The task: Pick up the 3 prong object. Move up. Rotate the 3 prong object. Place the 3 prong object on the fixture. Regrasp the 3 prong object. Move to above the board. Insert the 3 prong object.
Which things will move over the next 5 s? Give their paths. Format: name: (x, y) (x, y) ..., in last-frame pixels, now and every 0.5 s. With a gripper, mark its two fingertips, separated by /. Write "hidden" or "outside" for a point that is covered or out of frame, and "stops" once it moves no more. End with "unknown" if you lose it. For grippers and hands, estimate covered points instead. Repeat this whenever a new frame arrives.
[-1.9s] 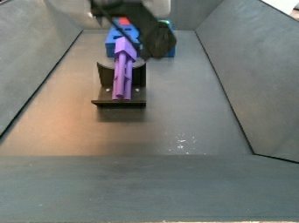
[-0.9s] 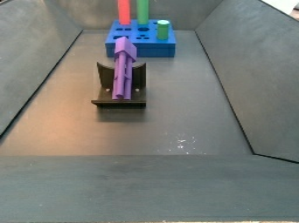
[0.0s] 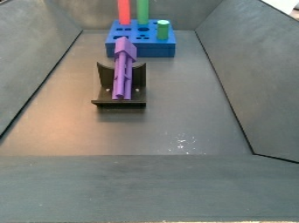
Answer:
gripper: outside outside outside outside outside outside outside outside outside outside (117, 15)/(155, 13)

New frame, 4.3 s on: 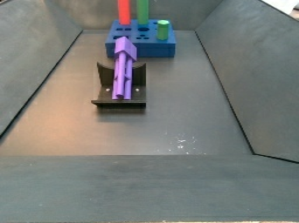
purple three-prong object: (124, 68) (124, 68) (124, 68) (124, 68) (123, 57) (121, 46) (118, 30) (113, 6) hidden hidden hidden
gripper: outside (118, 5)/(157, 2) (115, 31)/(152, 29) (113, 51)/(147, 49) (112, 65)/(144, 63) (119, 54)/(134, 53) (113, 26)/(129, 27) outside/(125, 1) outside outside outside

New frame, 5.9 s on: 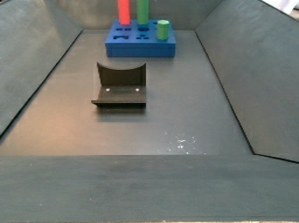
purple three-prong object: hidden hidden hidden hidden hidden hidden hidden (141, 1) (141, 2) (144, 6) (147, 12)
gripper: outside outside outside outside outside outside outside outside outside outside outside/(155, 3)

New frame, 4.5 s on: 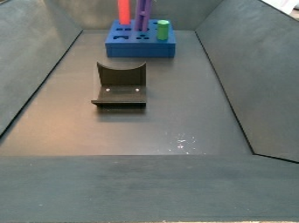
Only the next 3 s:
purple three-prong object: (144, 6) (147, 12) (146, 13) (146, 14) (145, 14) (147, 19) (146, 19)
gripper: outside outside/(155, 3) (147, 1)/(154, 5) (144, 2)/(152, 6) (146, 3)/(153, 6) (149, 8)/(155, 12) (149, 8)/(153, 12)

